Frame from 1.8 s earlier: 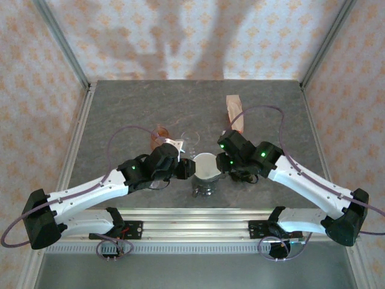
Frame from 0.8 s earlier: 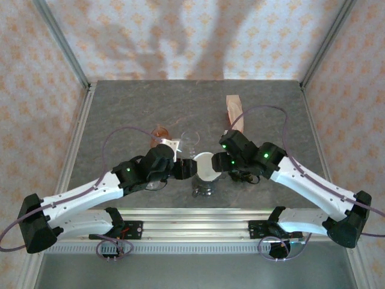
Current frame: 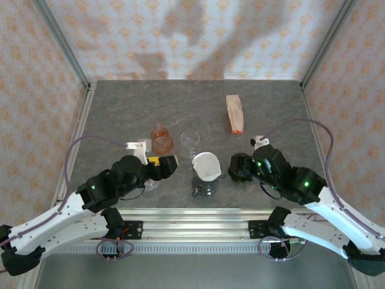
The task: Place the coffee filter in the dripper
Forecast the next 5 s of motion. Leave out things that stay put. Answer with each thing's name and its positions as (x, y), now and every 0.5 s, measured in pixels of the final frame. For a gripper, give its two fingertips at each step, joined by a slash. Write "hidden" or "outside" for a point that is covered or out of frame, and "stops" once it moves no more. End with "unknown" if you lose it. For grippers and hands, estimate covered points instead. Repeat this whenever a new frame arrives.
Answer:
amber glass pitcher: (161, 140) (161, 140) (161, 140) (161, 140) (161, 140) (161, 140) (153, 142) (140, 152) (134, 161) stops
robot's left gripper: (160, 158)/(176, 158) (150, 166)/(167, 164) (142, 160)/(153, 156) (147, 143)/(156, 138) (149, 138)/(155, 135) (150, 138)/(152, 137) (141, 142)/(141, 142) (122, 154)/(122, 154) (119, 161)/(122, 160) (113, 153)/(127, 145) (119, 154)/(134, 143)
robot's right gripper: (233, 159)/(247, 158) (237, 181)/(247, 181) (232, 193)/(237, 193) (231, 192)/(236, 192) (231, 192)/(236, 192) (231, 192)/(236, 192) (231, 192)/(237, 193) (231, 192)/(236, 193) (231, 192)/(236, 192) (222, 195)/(229, 195) (215, 195)/(220, 195)

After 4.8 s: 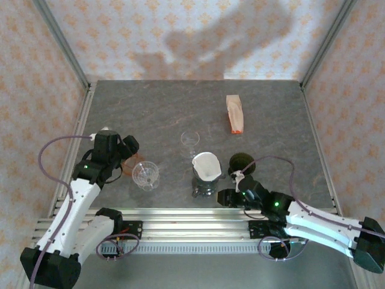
white paper coffee filter: (207, 167) (205, 165) (202, 163) (196, 157) (184, 148) (169, 138) (156, 132) (149, 131) stops
grey glass carafe with dripper: (206, 178) (204, 177) (202, 175) (196, 170) (184, 161) (170, 152) (159, 146) (153, 144) stops
clear glass pitcher: (190, 144) (190, 144) (190, 144) (190, 143) (188, 138) (186, 133) stops
robot's left gripper: (117, 153)/(132, 142) (120, 153)/(134, 143) (121, 155)/(135, 144) (120, 157)/(134, 146) (120, 160)/(133, 149) (119, 162)/(133, 152) (117, 167)/(129, 156) (119, 170)/(127, 163) (122, 175)/(130, 168) (121, 167)/(127, 161) (119, 163)/(121, 161)
robot's right gripper: (217, 196)/(223, 196) (213, 193)/(217, 193) (211, 189)/(215, 189) (203, 184)/(207, 184) (192, 176)/(196, 176) (180, 166)/(184, 166) (171, 156)/(176, 157) (166, 151)/(171, 152) (170, 155)/(176, 156) (170, 162)/(177, 163) (186, 161)/(193, 162)

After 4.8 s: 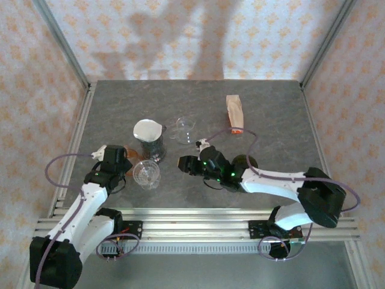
amber glass pitcher: (129, 161) (130, 160) (130, 159) (135, 160) (159, 168) (186, 175) (197, 178) stops
robot's left gripper: (119, 165)/(123, 161) (118, 164)/(118, 164) (112, 161)/(112, 161) (118, 165)/(118, 165) (140, 168)/(140, 168) (177, 171)/(177, 171) (189, 172)/(189, 172) (186, 172)/(191, 173) (182, 162)/(197, 165) (151, 152)/(172, 152) (137, 156)/(156, 153)
robot's right gripper: (179, 161)/(186, 162) (193, 160)/(201, 161) (205, 156)/(214, 157) (212, 156)/(221, 157) (224, 154)/(234, 156) (241, 156)/(250, 160) (244, 160)/(253, 164) (243, 161)/(253, 165) (252, 162)/(261, 168) (249, 168)/(256, 173) (250, 167)/(251, 167)

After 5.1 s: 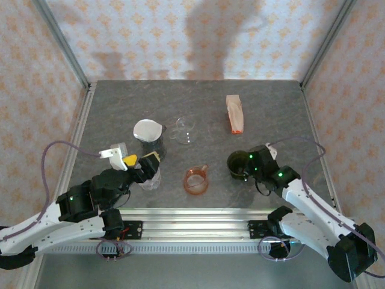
dark green dripper: (240, 165) (220, 167) (201, 169) (195, 171) stops
robot's right gripper: (250, 165)/(251, 165) (220, 158)/(220, 158) (207, 165)/(208, 165) (205, 165)/(205, 165) (202, 167)/(208, 167) (208, 157)/(220, 158) (235, 119)/(242, 120) (235, 108)/(240, 109) (234, 109)/(238, 110) (233, 108)/(236, 109) (234, 109)/(235, 109)

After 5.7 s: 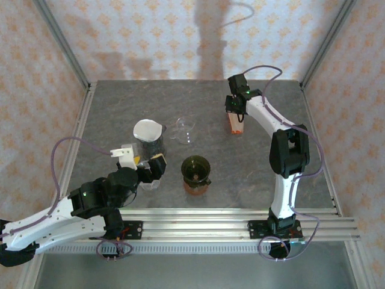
robot's right gripper: (232, 107)/(236, 108) (233, 108)/(235, 108) (233, 110)/(235, 110) (233, 110)/(236, 110) (233, 111)/(236, 111) (234, 108)/(237, 109) (234, 108)/(236, 109) (234, 109)/(236, 109) (235, 110)/(235, 110) (238, 105)/(238, 105) (250, 102)/(250, 102)

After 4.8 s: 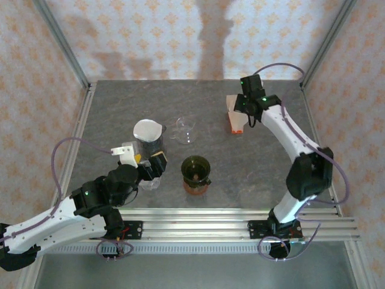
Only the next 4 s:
white paper coffee filter: (238, 115) (239, 124) (216, 159) (205, 169) (201, 168) (198, 167) stops
robot's left gripper: (141, 155)/(162, 153) (143, 156)/(164, 154) (146, 156)/(167, 155) (149, 157)/(169, 157) (151, 157)/(171, 158) (159, 160)/(176, 162) (179, 161)/(192, 165) (181, 166)/(190, 169) (179, 170)/(186, 172)
robot's right gripper: (245, 104)/(245, 104) (238, 117)/(238, 117) (218, 157)/(218, 157) (204, 160)/(204, 160) (195, 162)/(195, 162) (190, 162)/(196, 161) (205, 160)/(216, 157) (206, 164)/(218, 161) (208, 165)/(215, 164)

